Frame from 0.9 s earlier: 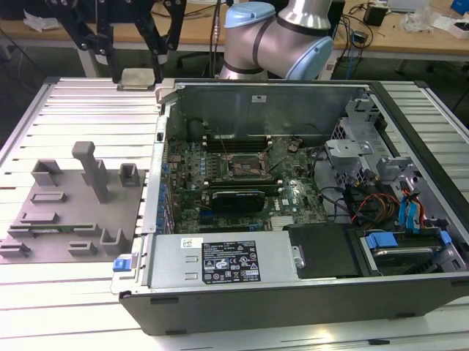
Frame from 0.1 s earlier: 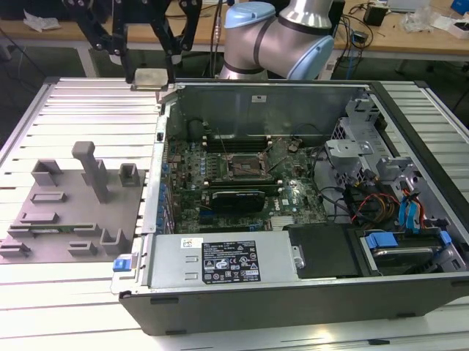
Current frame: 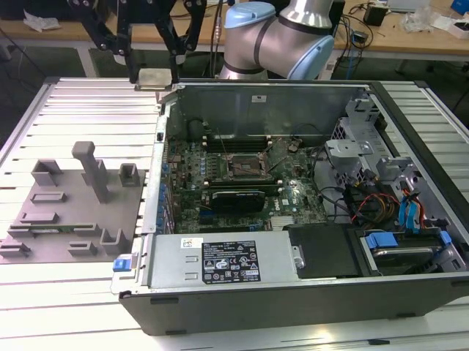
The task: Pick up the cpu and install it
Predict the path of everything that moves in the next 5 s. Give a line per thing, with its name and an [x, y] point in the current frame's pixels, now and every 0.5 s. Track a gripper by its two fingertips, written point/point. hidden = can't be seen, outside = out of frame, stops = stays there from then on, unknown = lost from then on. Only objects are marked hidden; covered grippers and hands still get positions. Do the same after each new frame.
silver square CPU: [154, 79] [163, 79] [171, 79] [177, 79] [183, 81] [191, 85] [200, 89] [203, 94] [204, 100] [206, 105] [208, 111]
gripper: [171, 82]/[136, 82] [179, 82]/[144, 82] [191, 82]/[156, 82] [196, 82]/[161, 82] [198, 84]/[164, 84] [209, 88]/[175, 88] [217, 93]/[184, 92] [222, 97]/[189, 97] [224, 102]/[192, 102] [224, 109]/[192, 109] [223, 114]/[193, 114]

